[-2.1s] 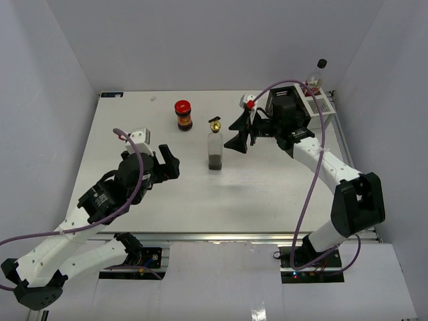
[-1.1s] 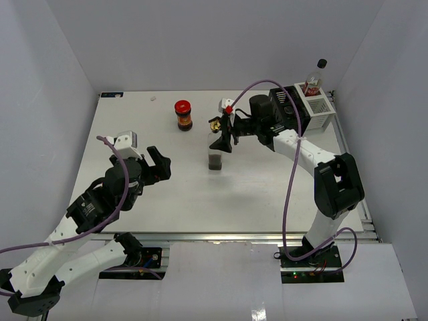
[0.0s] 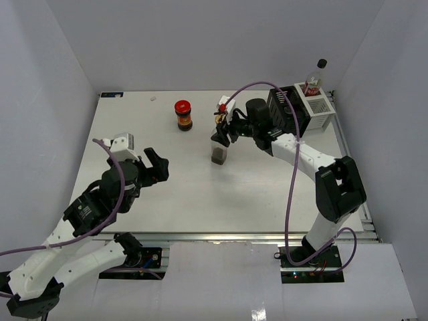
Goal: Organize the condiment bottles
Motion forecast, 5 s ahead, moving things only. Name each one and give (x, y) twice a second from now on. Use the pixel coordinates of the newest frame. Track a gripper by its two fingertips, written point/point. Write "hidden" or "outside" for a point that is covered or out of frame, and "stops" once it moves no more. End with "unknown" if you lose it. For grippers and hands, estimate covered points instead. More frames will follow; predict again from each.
glass bottle with gold spout: (219, 141) (255, 101) (306, 89) (329, 85) (329, 84) (327, 93) (326, 97) (325, 100) stops
robot's left gripper: (143, 164)/(167, 160) (163, 166)/(186, 165) (183, 163)/(206, 166) (190, 155)/(212, 159) (190, 153)/(212, 156) (190, 151)/(212, 154) (190, 150)/(212, 154) (190, 151)/(212, 154) (191, 151)/(213, 154) (179, 136)/(200, 135) (140, 142)/(159, 134)
robot's right gripper: (211, 137)/(217, 126) (243, 93)/(256, 84) (308, 69)/(324, 67) (330, 67)/(346, 67) (326, 66)/(340, 65) (324, 80)/(339, 80) (325, 82)/(339, 82) (320, 89)/(334, 89) (315, 91)/(333, 90) (324, 80)/(346, 81) (251, 76)/(271, 69)

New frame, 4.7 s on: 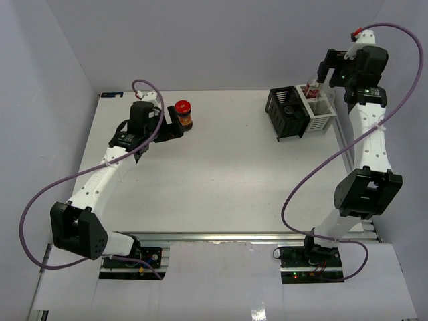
red-lidded sauce jar: (183, 115) (183, 115) (183, 115) (183, 115) (183, 115) (183, 115) (186, 118) (205, 113) (246, 84) (280, 65) (288, 80)
robot's left gripper: (163, 133)/(184, 129) (139, 150)/(158, 142) (139, 154)/(158, 147) (142, 155)/(161, 149) (144, 156)/(162, 150) (145, 156)/(163, 150) (145, 157)/(163, 151) (145, 157)/(163, 152) (146, 158)/(164, 152) (149, 156)/(166, 151) (152, 155)/(168, 150)
robot's right gripper: (317, 70)/(340, 71) (221, 83)/(239, 72) (186, 104)/(201, 93) (173, 114)/(187, 101) (175, 113)/(188, 101) (175, 116)/(187, 104) (176, 114)/(186, 104) (196, 117)/(206, 107) (233, 77)/(248, 70) (274, 58)/(292, 54) (281, 76)/(298, 73)

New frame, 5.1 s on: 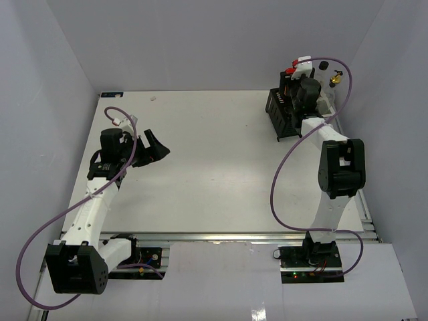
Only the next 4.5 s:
red-lidded sauce jar: (290, 84) (290, 85) (288, 98) stops
robot's left gripper: (152, 155)/(168, 150) (152, 154)/(169, 149) (152, 154)/(169, 150) (152, 155)/(169, 150) (152, 155)/(169, 150) (152, 155)/(169, 150) (150, 148)/(167, 144) (162, 147)/(179, 145) (172, 172)/(189, 172) (170, 172)/(186, 174)
robot's right gripper: (283, 77)/(300, 75) (284, 78)/(301, 77) (282, 90)/(297, 90) (282, 91)/(297, 91) (282, 91)/(298, 91) (284, 81)/(302, 82) (279, 73)/(299, 74) (226, 114)/(245, 111) (241, 158)/(259, 157) (247, 160)/(266, 159)

